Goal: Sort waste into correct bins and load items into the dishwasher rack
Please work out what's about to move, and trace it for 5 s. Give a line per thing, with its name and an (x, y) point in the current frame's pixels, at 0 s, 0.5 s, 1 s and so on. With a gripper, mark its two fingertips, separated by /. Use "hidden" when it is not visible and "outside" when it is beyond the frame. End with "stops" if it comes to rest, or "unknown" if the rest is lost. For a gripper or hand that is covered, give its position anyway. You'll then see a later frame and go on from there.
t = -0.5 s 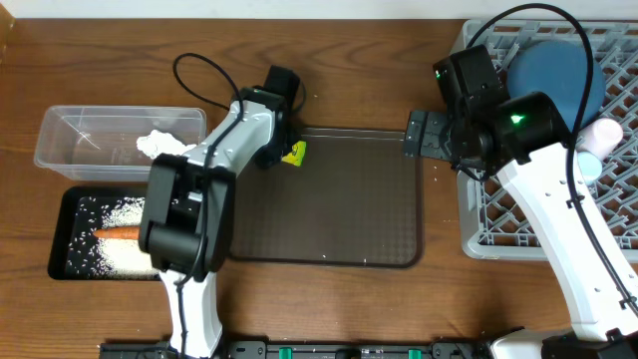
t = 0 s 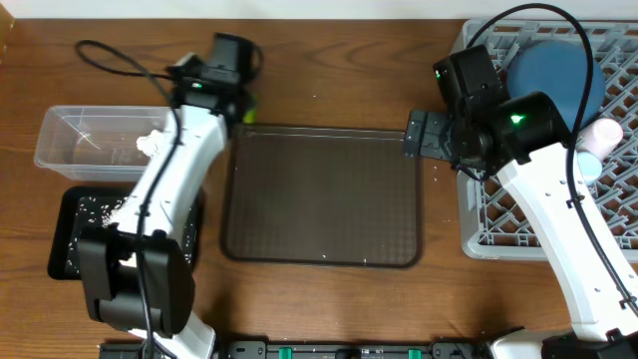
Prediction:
yellow and silver foil wrapper: (229, 110) (202, 118) (175, 127) (153, 134) stops
robot's left gripper: (211, 111)/(213, 110) (131, 121)/(136, 115) (133, 140)/(151, 121) (145, 148)/(162, 125) (151, 220)/(185, 174) (152, 220)/(185, 174) (151, 225)/(187, 180) (179, 204)/(216, 168) (190, 205)/(227, 187) (190, 200)/(231, 191) (187, 207)/(232, 201)

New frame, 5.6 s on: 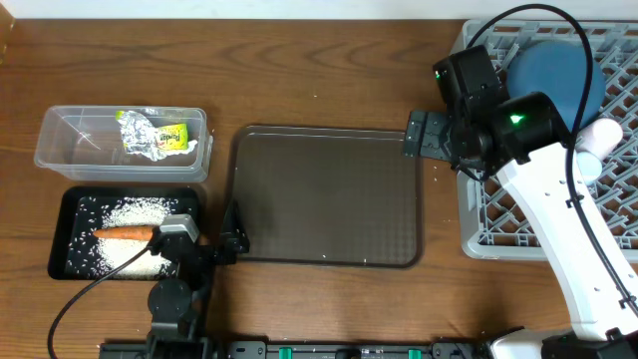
robot's right gripper: (412, 138)/(468, 150) (412, 138)/(468, 150) (412, 139)/(468, 151) (450, 134)/(506, 149) (463, 187)/(518, 180) (452, 206)/(502, 196) (463, 205)/(516, 202) stops

